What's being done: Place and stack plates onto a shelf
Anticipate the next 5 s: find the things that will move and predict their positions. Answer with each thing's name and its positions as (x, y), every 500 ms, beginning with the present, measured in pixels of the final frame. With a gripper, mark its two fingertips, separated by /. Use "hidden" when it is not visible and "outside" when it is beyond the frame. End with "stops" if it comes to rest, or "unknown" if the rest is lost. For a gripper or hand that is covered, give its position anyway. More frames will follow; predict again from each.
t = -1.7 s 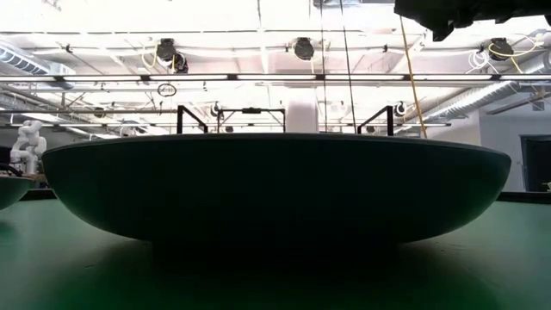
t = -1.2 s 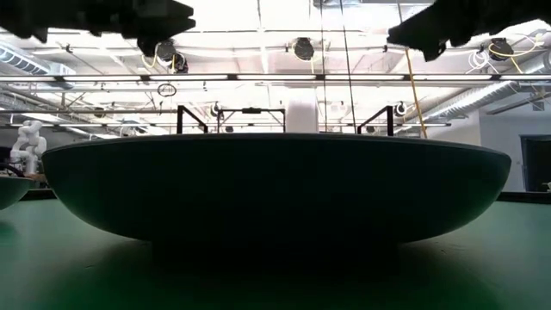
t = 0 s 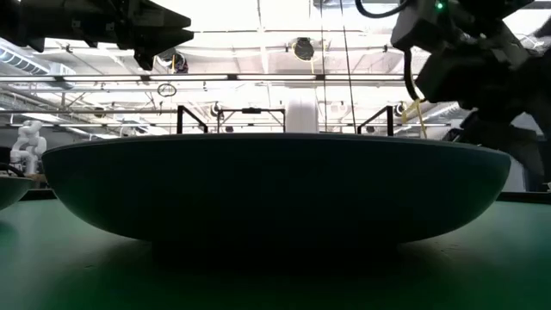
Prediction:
white plate: hidden hidden (508, 129) (385, 112) (262, 95) hidden hidden hidden hidden hidden hidden
robot's right gripper: outside/(545, 163) outside (486, 138)/(485, 139) (302, 20)/(302, 20) (278, 87)/(278, 87) (274, 128)/(274, 128) (274, 146)/(275, 147) (271, 140)/(272, 141) (252, 113)/(253, 114) (284, 163)/(273, 159) (308, 198)/(296, 187)

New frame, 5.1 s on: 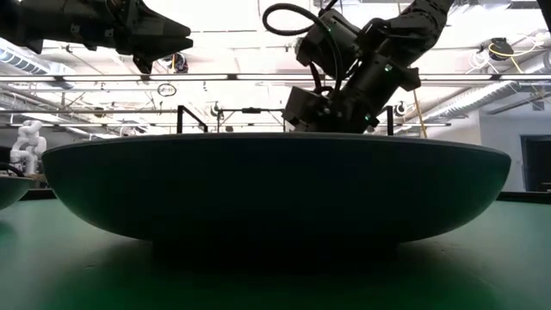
robot's left gripper: (193, 42)/(190, 32) (193, 43)/(190, 32) (194, 43)/(191, 33) (194, 44)/(191, 33) (194, 44)/(191, 34) (194, 45)/(191, 34) (194, 44)/(191, 34) (194, 45)/(191, 34) (193, 53)/(191, 43) (168, 111)/(173, 107) (143, 150)/(150, 152)
robot's right gripper: (305, 196)/(294, 185) (307, 195)/(306, 195) (262, 115)/(262, 115) (256, 124)/(256, 124) (252, 158)/(252, 158) (253, 158)/(253, 158) (260, 165)/(260, 165) (259, 167)/(259, 163) (260, 95)/(261, 93) (323, 18)/(323, 21) (359, 12)/(357, 16)

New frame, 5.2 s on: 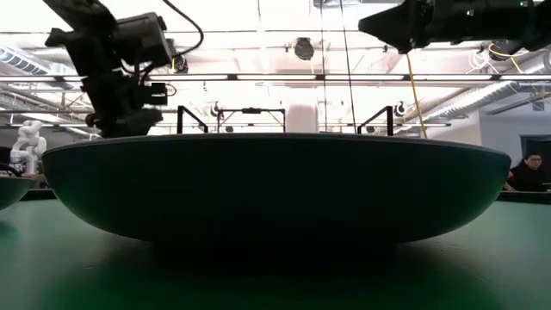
pale pink plate: hidden hidden hidden hidden (112, 138) (223, 48) (247, 109) hidden hidden hidden hidden
robot's left gripper: (139, 166)/(145, 168) (137, 168)/(144, 171) (131, 182)/(138, 187) (126, 198)/(128, 200) (141, 134)/(141, 135) (235, 41)/(236, 42) (258, 108)/(259, 109) (258, 135)/(258, 136) (258, 113)/(261, 115) (228, 8)/(231, 4) (199, 15)/(200, 4)
robot's right gripper: (359, 20)/(358, 24) (359, 23)/(358, 26) (359, 23)/(358, 26) (359, 23)/(358, 27) (359, 21)/(358, 24) (359, 20)/(358, 23) (360, 18)/(359, 22) (360, 18)/(359, 22) (360, 18)/(359, 22) (361, 23)/(359, 26) (345, 23)/(341, 27)

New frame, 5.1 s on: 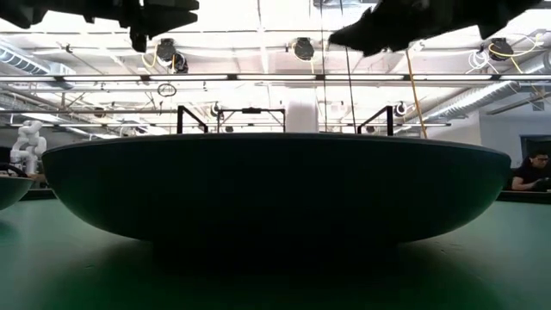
dark teal plate: (275, 189) (275, 189) (275, 189) (275, 189) (272, 189) (262, 189) (254, 86) (251, 75) (248, 94) (246, 112) (248, 138)
robot's left gripper: (198, 15)/(199, 4) (197, 26)/(197, 16) (196, 28)/(197, 18) (196, 29)/(197, 19) (196, 30)/(196, 20) (196, 32)/(196, 22) (195, 36)/(196, 25) stops
robot's right gripper: (338, 34)/(334, 37) (350, 113)/(338, 112) (425, 204)/(397, 190) (412, 194)/(377, 166) (427, 185)/(388, 154) (437, 234)/(396, 202) (357, 147)/(356, 146) (293, 117)/(293, 117) (272, 85)/(272, 85) (267, 117)/(267, 117) (275, 143)/(274, 141)

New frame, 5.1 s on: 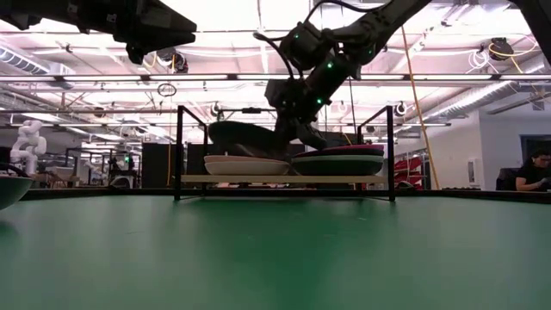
dark teal plate: (249, 141) (249, 142) (246, 146) (248, 158) stops
gray plate: (4, 192) (4, 192) (4, 192) (4, 192) (4, 192) (4, 192) (11, 196) (57, 185) (231, 64) (255, 104) (253, 133)
robot's left gripper: (196, 37)/(197, 27) (196, 37)/(197, 27) (196, 37)/(197, 27) (195, 40)/(196, 29) (140, 113)/(138, 102) (37, 175)/(18, 163) (18, 213)/outside (58, 184)/(56, 182) (228, 94)/(228, 93) (231, 94)/(232, 93) (228, 129)/(229, 129)
robot's right gripper: (275, 143)/(275, 141) (276, 143)/(275, 141) (274, 143)/(272, 136) (272, 116)/(271, 109) (289, 68)/(288, 67) (318, 43)/(316, 42) (327, 32)/(324, 32) (328, 36)/(325, 36) (329, 39)/(326, 39) (328, 36)/(325, 36) (328, 35)/(325, 35)

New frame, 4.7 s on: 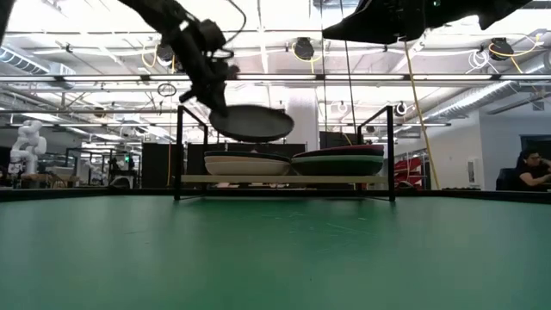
gray plate: (251, 123) (254, 143) (249, 153) stops
robot's left gripper: (226, 116)/(227, 115) (227, 131)/(228, 130) (226, 126)/(233, 122) (223, 17)/(224, 13) (185, 6)/(185, 1) (167, 57)/(165, 52) (160, 72)/(159, 67) stops
robot's right gripper: (327, 33)/(325, 33) (328, 35)/(325, 35) (328, 35)/(325, 35) (352, 44)/(350, 45) (405, 21)/(402, 25) (413, 49)/(410, 54) (412, 78)/(408, 81) stops

